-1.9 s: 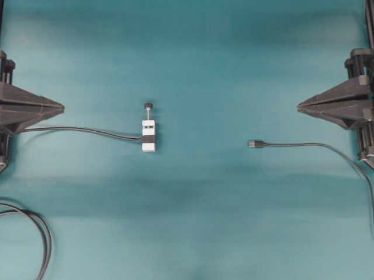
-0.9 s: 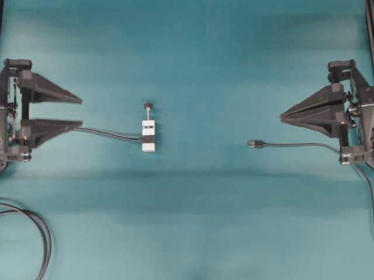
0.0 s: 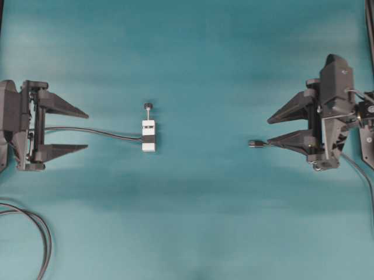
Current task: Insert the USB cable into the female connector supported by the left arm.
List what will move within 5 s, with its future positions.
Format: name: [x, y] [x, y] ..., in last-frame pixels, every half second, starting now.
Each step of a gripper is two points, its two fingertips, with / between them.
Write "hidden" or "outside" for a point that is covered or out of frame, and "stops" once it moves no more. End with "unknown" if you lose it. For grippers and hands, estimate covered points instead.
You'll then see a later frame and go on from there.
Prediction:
black USB cable plug: [257, 144] [257, 144] [257, 144] [257, 144] [256, 144] [256, 143] [251, 141] [238, 135] [225, 133] [211, 134] [203, 134]
robot's left gripper: [88, 112]/[86, 150] [88, 109]/[87, 146] [91, 109]/[90, 146] [91, 110]/[90, 147] [91, 110]/[90, 146] [92, 111]/[90, 147] [102, 112]/[102, 147] [121, 115]/[121, 149] [137, 113]/[137, 146] [135, 109]/[137, 142] [140, 117]/[140, 150]
robot's right gripper: [269, 143]/[270, 117] [266, 145]/[268, 121] [262, 151]/[265, 128] [259, 157]/[262, 135] [259, 157]/[261, 136] [262, 151]/[263, 141] [258, 150]/[258, 140] [239, 140]/[239, 130] [230, 139]/[230, 129] [212, 141]/[212, 130] [204, 140]/[204, 130]

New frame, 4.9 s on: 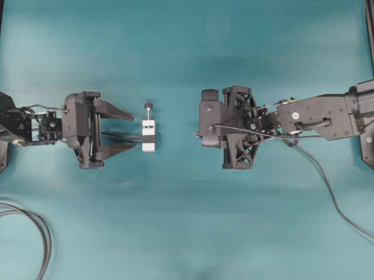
robot's left gripper: [138, 115]/[139, 148] [145, 119]/[146, 151] [145, 122]/[146, 150] [146, 122]/[146, 149] [145, 124]/[145, 149] stops
robot's right gripper: [207, 140]/[206, 130] [198, 138]/[198, 128] [188, 139]/[188, 128] [175, 141]/[176, 131] [170, 142]/[170, 131] [168, 144]/[168, 133] [167, 148]/[167, 137] [164, 147]/[164, 136] [163, 144]/[163, 134] [160, 144]/[160, 133] [158, 144]/[158, 134]

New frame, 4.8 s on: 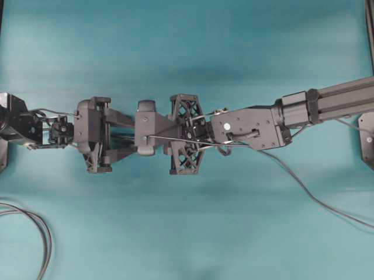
robot's left gripper: [147, 125]/[147, 150] [148, 128]/[148, 153] [149, 128]/[149, 153] [149, 128]/[149, 153] [152, 129]/[151, 154] [140, 131]/[138, 157] [140, 131]/[138, 157] [142, 131]/[141, 157] [142, 130]/[140, 157] [133, 121]/[130, 153] [85, 121]/[80, 156]
robot's right gripper: [158, 144]/[158, 133] [155, 144]/[154, 134] [154, 145]/[153, 135] [154, 146]/[152, 135] [163, 154]/[161, 130] [183, 151]/[183, 123] [216, 146]/[219, 116] [225, 155]/[220, 120] [296, 142]/[288, 104] [322, 142]/[316, 105] [318, 137]/[315, 102]

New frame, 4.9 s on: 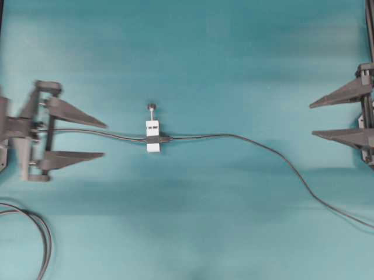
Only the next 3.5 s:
robot's left gripper: [98, 123]/[94, 158] [54, 120]/[49, 153] [41, 101]/[39, 135] [46, 109]/[44, 141] [54, 121]/[51, 151] [55, 125]/[51, 154] stops
robot's right gripper: [318, 138]/[315, 102] [326, 123]/[327, 87] [323, 124]/[324, 89] [321, 131]/[321, 98] [320, 134]/[320, 102] stops

